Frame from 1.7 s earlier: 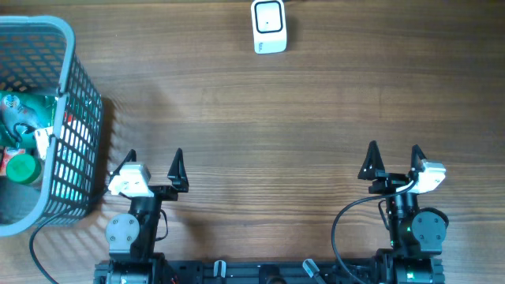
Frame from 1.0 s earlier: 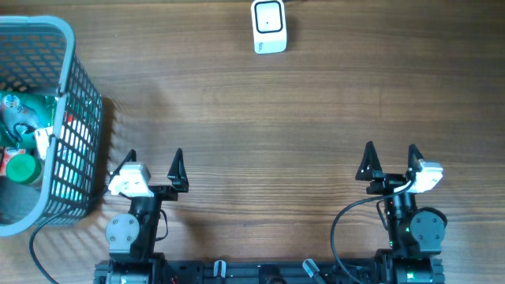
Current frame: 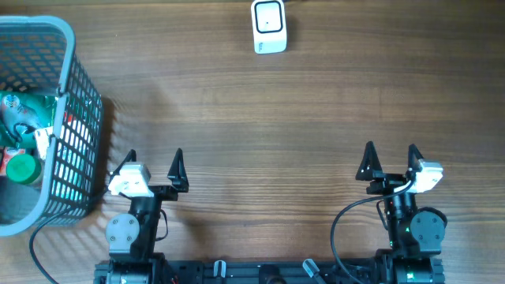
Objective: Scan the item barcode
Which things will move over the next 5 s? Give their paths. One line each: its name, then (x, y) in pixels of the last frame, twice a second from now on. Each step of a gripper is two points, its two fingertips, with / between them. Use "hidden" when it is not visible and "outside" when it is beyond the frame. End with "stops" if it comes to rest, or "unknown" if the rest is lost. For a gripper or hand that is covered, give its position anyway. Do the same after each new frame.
small jar with green lid: (25, 170) hidden hidden hidden (25, 170) (25, 170) (25, 170) (28, 168) (29, 168) (30, 148) (30, 143)
robot's left gripper: (136, 151)/(177, 150) (152, 140)/(193, 155) (124, 87)/(171, 80) (23, 121)/(40, 74) (22, 162)/(26, 117) (26, 198)/(19, 160) (29, 191)/(22, 156) (34, 196)/(30, 162) (26, 205)/(27, 170) (38, 212)/(41, 178) (29, 203)/(33, 176)

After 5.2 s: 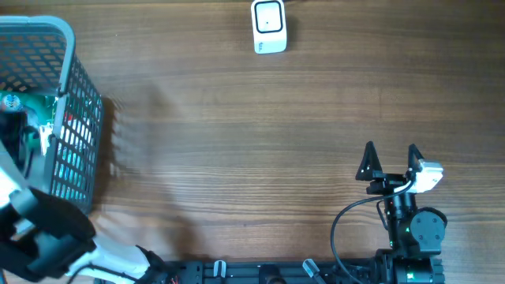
small jar with green lid: (29, 143) (126, 36) hidden (290, 147) stops
white packet: (52, 136) hidden (52, 136) (52, 136) (52, 136) (52, 136) (52, 136) (52, 136) hidden (51, 120) (132, 108)
robot's left gripper: (16, 170)/(20, 138) (115, 75)/(137, 40) (259, 122)/(287, 112) (272, 150)/(307, 146) (169, 69)/(218, 45) outside (32, 161)/(39, 122) (62, 158)/(67, 122) (66, 156)/(69, 123) (52, 141)/(55, 120) (35, 93)/(35, 61)

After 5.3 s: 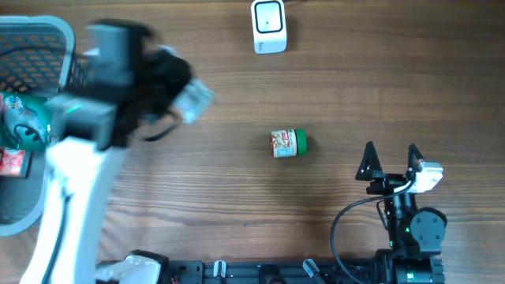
white packet: (192, 99) (263, 144) (256, 144) stops
green 3M gloves pack: (39, 122) (39, 122) (39, 122) (39, 122) (39, 122) (40, 137) (43, 155) (43, 150) (43, 150) (43, 150) (28, 126)
light teal wipes packet: hidden (68, 178) (68, 178) (68, 178) hidden hidden hidden hidden hidden hidden (65, 198)
robot's left gripper: (171, 90)/(189, 69) (247, 141)/(267, 132) (171, 92)/(211, 63) (4, 168)/outside (50, 169)/(57, 135) (65, 176)/(71, 162) (58, 159)/(58, 159) (17, 148)/(29, 107) (37, 142)/(41, 105) (52, 147)/(55, 132) outside

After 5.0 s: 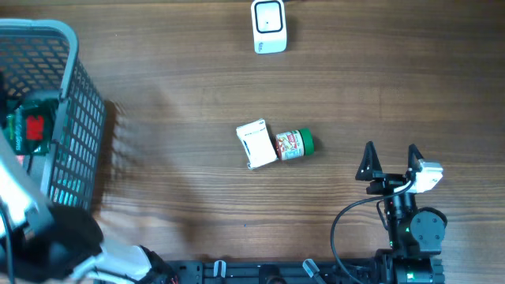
green 3M gloves pack: (28, 126) (73, 74) (146, 104) (220, 133) (231, 159) stops
light teal wipes packet: (65, 198) (65, 198) (65, 198) (65, 198) (65, 198) hidden (65, 198) (65, 198) hidden hidden (57, 162)
robot's left gripper: outside (20, 57)/(20, 57) (206, 85)/(206, 85) (237, 133)/(237, 133) (221, 134)/(236, 129) (84, 62)/(127, 31) outside (20, 181)/(32, 144) (59, 193)/(70, 164) (69, 195)/(69, 195) (34, 164)/(34, 163)

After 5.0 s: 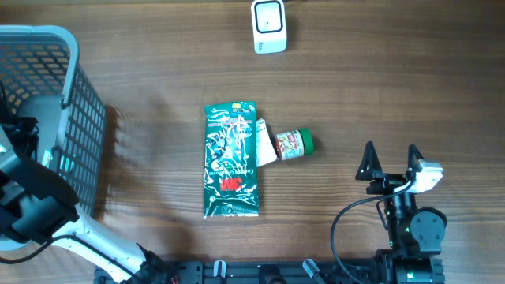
light teal wipes packet: (57, 162) (57, 162) (57, 162) (37, 134) (55, 73) (227, 74) (328, 105) (326, 117) stops
robot's left gripper: (34, 164)/(34, 163) (44, 186)/(57, 153) (54, 174)/(56, 171) (30, 138)/(30, 138) (23, 58)/(23, 58) (255, 63)/(255, 63) (338, 102)/(339, 102) (288, 79)/(329, 82) outside/(6, 21) outside/(2, 115) (20, 185)/(20, 148)

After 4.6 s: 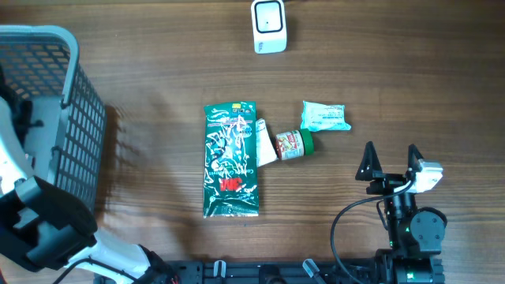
small red packet: (15, 169) hidden hidden hidden hidden (155, 74) hidden hidden (191, 164) stops
robot's left gripper: (9, 167)/(17, 127) (24, 185)/(24, 149) (23, 189)/(22, 161) (33, 175)/(33, 166) (21, 86)/(20, 71) (188, 136)/(196, 129) (197, 178)/(206, 154) (179, 104)/(209, 68) outside outside outside
robot's right gripper: (369, 143)/(409, 146) (369, 143)/(409, 146) (369, 143)/(409, 146) (369, 143)/(409, 146) (369, 143)/(409, 146) (369, 143)/(409, 146) (369, 143)/(409, 146) (369, 143)/(409, 146) (371, 143)/(410, 146) (328, 169)/(338, 165) (357, 150)/(383, 171)

